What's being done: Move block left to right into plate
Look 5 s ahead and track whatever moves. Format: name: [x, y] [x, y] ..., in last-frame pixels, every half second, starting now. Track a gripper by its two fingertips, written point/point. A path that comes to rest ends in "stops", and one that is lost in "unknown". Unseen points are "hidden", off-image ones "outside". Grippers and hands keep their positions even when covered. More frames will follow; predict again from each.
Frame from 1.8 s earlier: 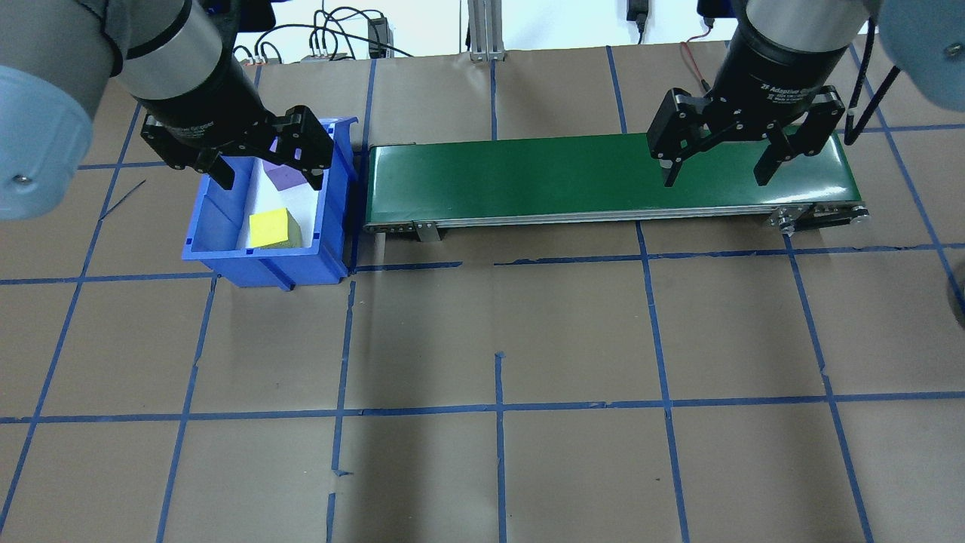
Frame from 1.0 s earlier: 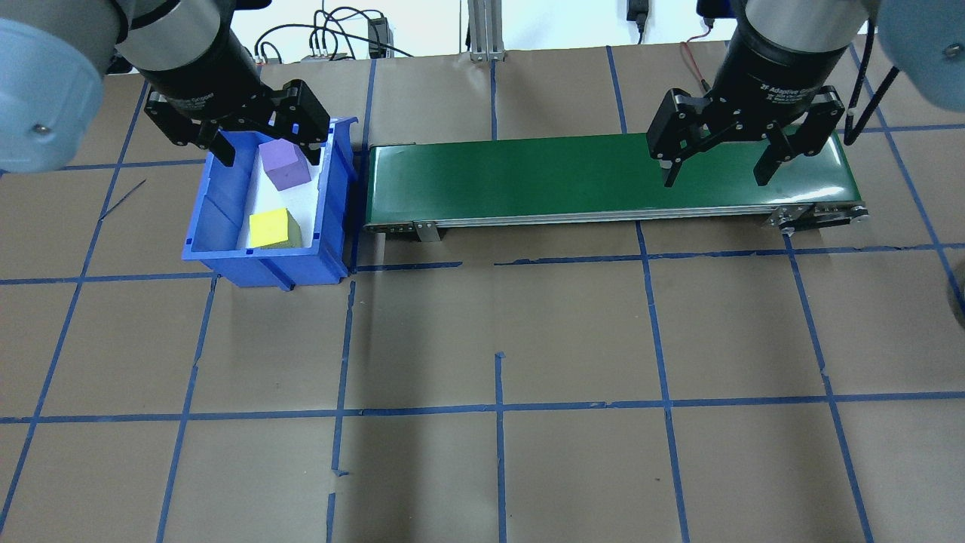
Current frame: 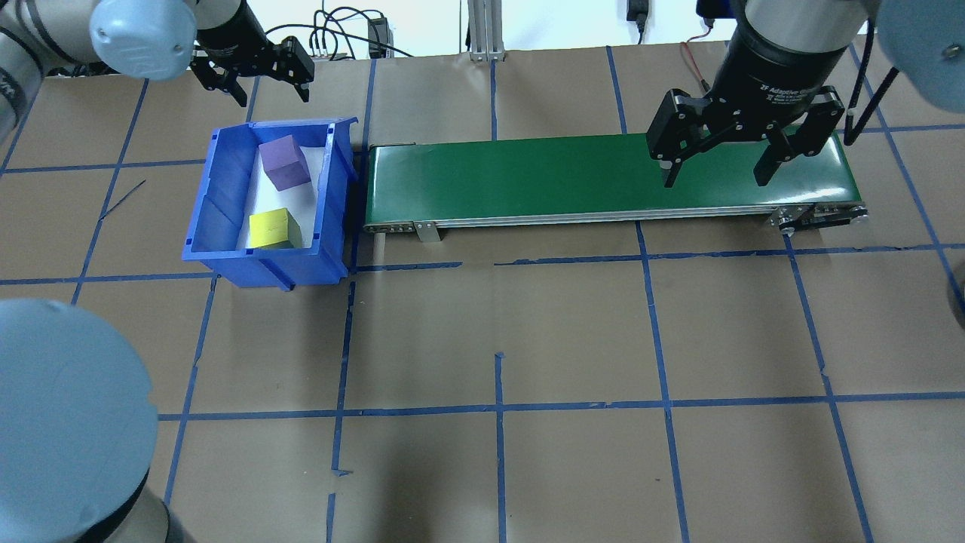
purple block: [284, 163] [284, 163] [284, 163] [285, 163] [282, 140] [308, 119] [385, 137] [422, 156] [449, 159] [473, 158] [495, 157]
robot's left gripper: [253, 104]/[309, 100] [260, 127]/[311, 124] [253, 151]/[303, 145] [274, 164]/[302, 161] [280, 147]/[306, 144] [283, 111]/[313, 108] [379, 133]/[409, 135] [406, 158]/[457, 164] [396, 131]/[452, 135] [287, 120]/[345, 115] [237, 177]/[293, 167]
robot's right gripper: [668, 181]/[755, 180] [669, 181]/[756, 179] [668, 181]/[754, 180] [668, 182]/[754, 180] [667, 184]/[753, 183] [668, 184]/[754, 183] [669, 184]/[755, 183] [669, 184]/[755, 183] [669, 184]/[755, 183] [675, 183]/[761, 182] [750, 141]/[833, 150]

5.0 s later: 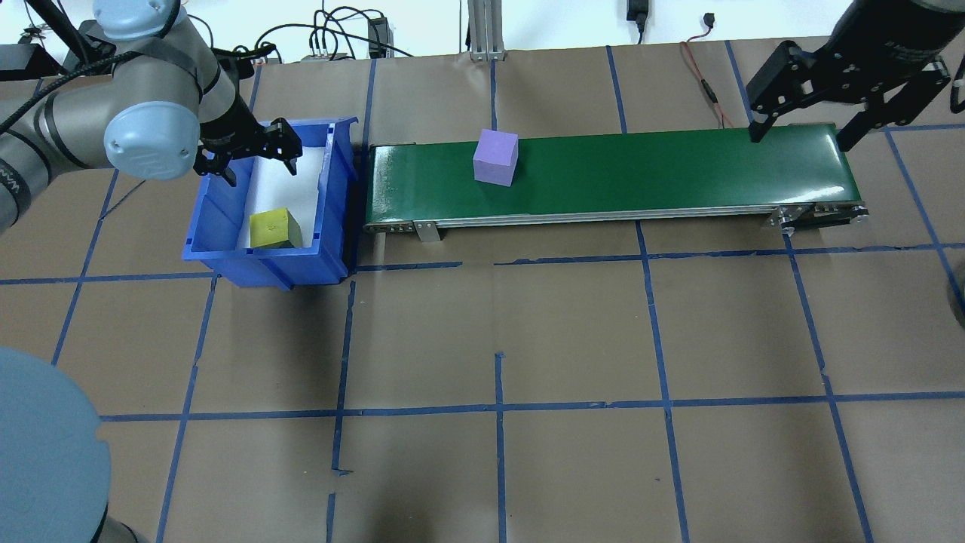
purple block: [496, 157] [512, 156] [529, 155] [552, 155] [578, 154] [600, 152] [619, 152] [641, 151] [663, 149] [685, 148] [703, 148]
yellow block: [274, 231] [274, 231] [274, 230] [266, 196] [289, 131] [379, 131] [425, 148] [443, 160] [462, 162] [483, 160] [503, 160]
robot's left gripper: [237, 180]/[293, 169] [241, 222]/[295, 210] [261, 241]/[295, 233] [261, 213]/[292, 208] [275, 128]/[308, 125] [368, 124]/[400, 126] [413, 141]/[461, 149] [414, 154]/[467, 161] [389, 122]/[452, 132] [302, 158]/[379, 167] [225, 173]/[308, 173]
robot's right gripper: [754, 139]/[837, 148] [802, 118]/[876, 128] [807, 118]/[873, 129] [792, 110]/[853, 122] [771, 109]/[825, 124] [764, 118]/[817, 133] [759, 118]/[811, 134] [757, 115]/[808, 133] [747, 113]/[795, 134] [745, 112]/[793, 134] [735, 113]/[782, 135]

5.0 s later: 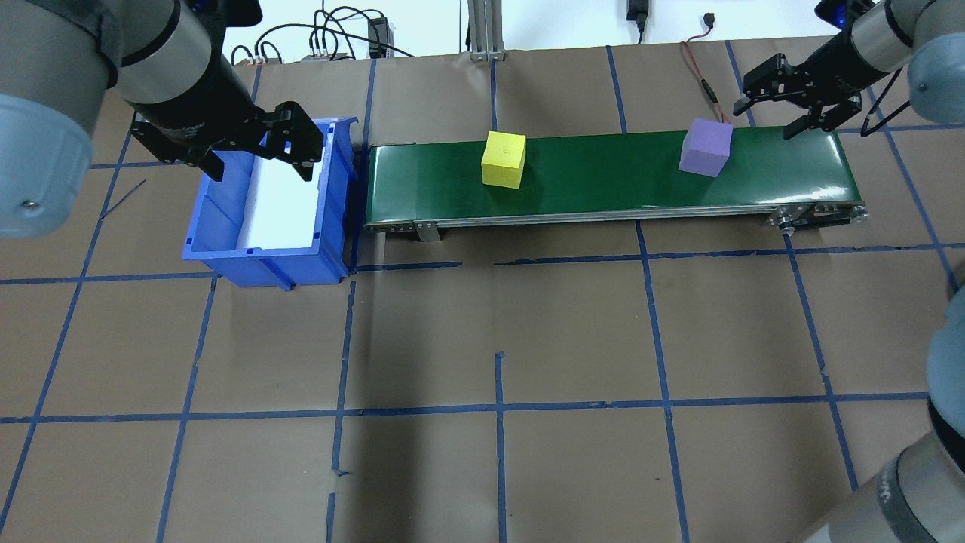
purple block: [704, 148] [727, 146] [744, 146] [764, 143] [792, 136] [858, 125] hidden hidden hidden hidden hidden
yellow block: [504, 160] [524, 158] [541, 158] [564, 157] [586, 155] [606, 155] [626, 154] [646, 153] [667, 152] [688, 151] [709, 150]
robot's right gripper: [735, 112]/[782, 135] [727, 112]/[773, 137] [724, 122]/[769, 145] [752, 153]/[761, 156] [776, 142]/[785, 144] [895, 138]/[907, 139] outside outside outside outside outside

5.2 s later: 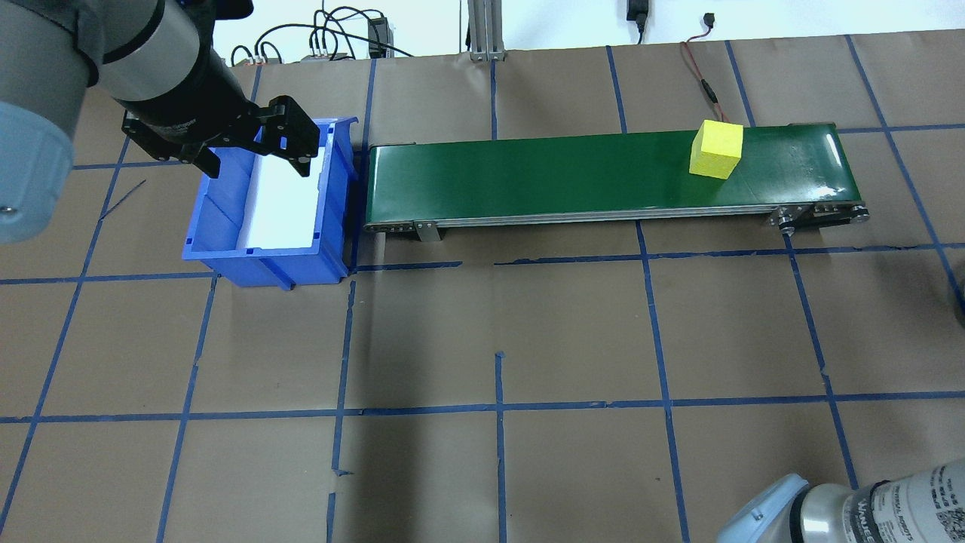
yellow block: [716, 149] [736, 148] [758, 147] [779, 146] [798, 148] [822, 141] [838, 131] hidden hidden hidden hidden
robot's right gripper: outside [963, 222]/outside [842, 121]/[898, 134] [786, 99]/[837, 117] [771, 131]/[805, 143] [798, 169]/[810, 171] [855, 164]/[870, 166] outside outside outside outside

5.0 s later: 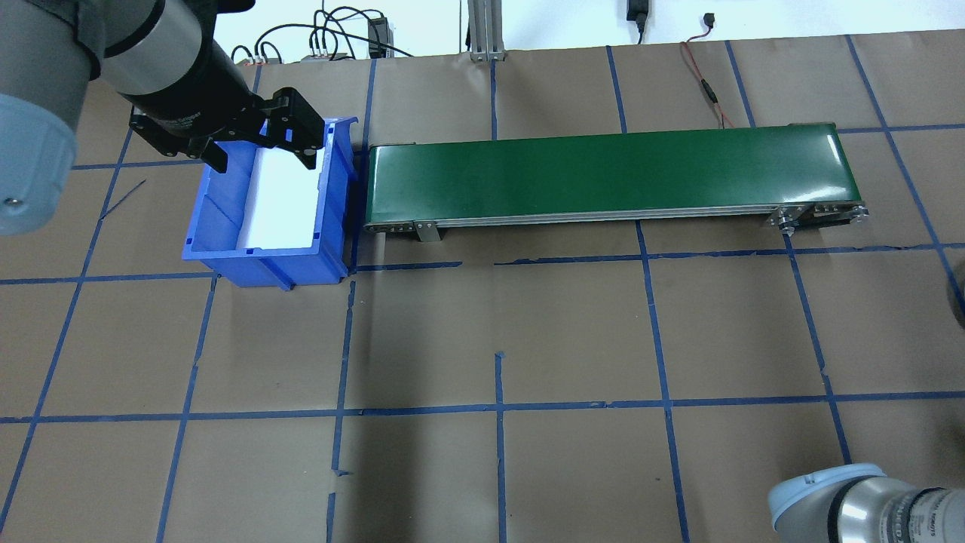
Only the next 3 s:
robot's right gripper: outside outside outside [831, 186]/[914, 174] [693, 150]/[776, 142] [656, 137]/[736, 130] [644, 147]/[723, 141]

